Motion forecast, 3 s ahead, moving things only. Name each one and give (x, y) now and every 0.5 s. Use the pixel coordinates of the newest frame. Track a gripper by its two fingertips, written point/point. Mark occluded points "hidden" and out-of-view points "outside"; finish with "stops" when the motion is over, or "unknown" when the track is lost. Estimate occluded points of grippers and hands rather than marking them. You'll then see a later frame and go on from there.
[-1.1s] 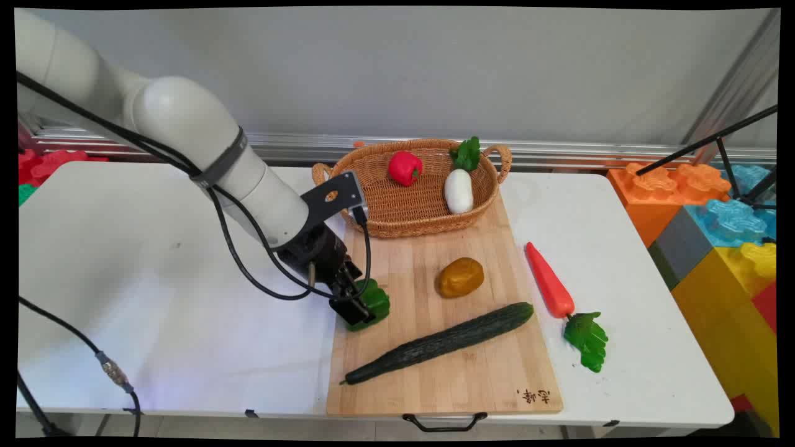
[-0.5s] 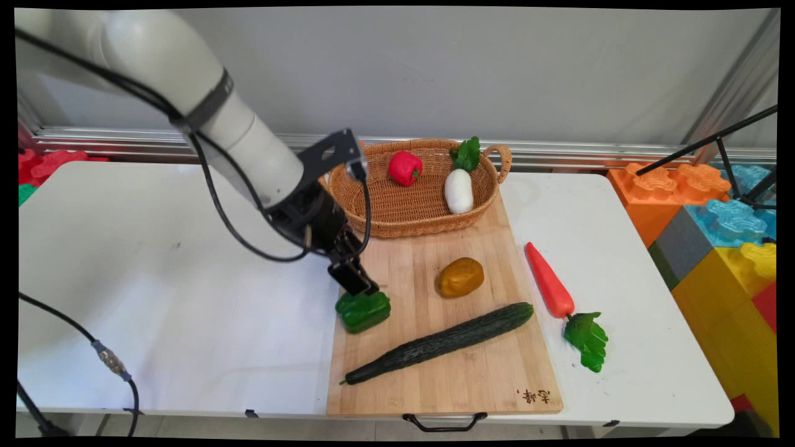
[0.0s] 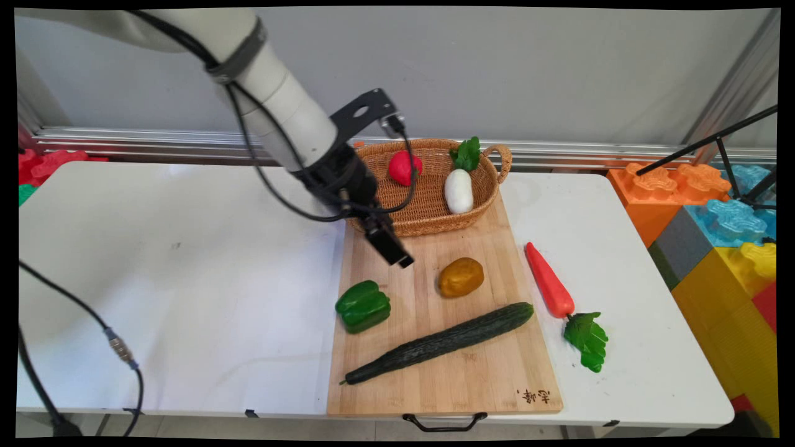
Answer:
brown potato: (461, 277) (461, 277) (461, 277) (463, 273) (465, 234) (449, 174) (430, 154)
robot gripper: (399, 262)/(409, 261) (440, 279)/(444, 268) (468, 291)/(464, 271) (474, 283)/(468, 263) (473, 243)/(471, 225) (457, 181)/(457, 167) (437, 159)/(439, 147)

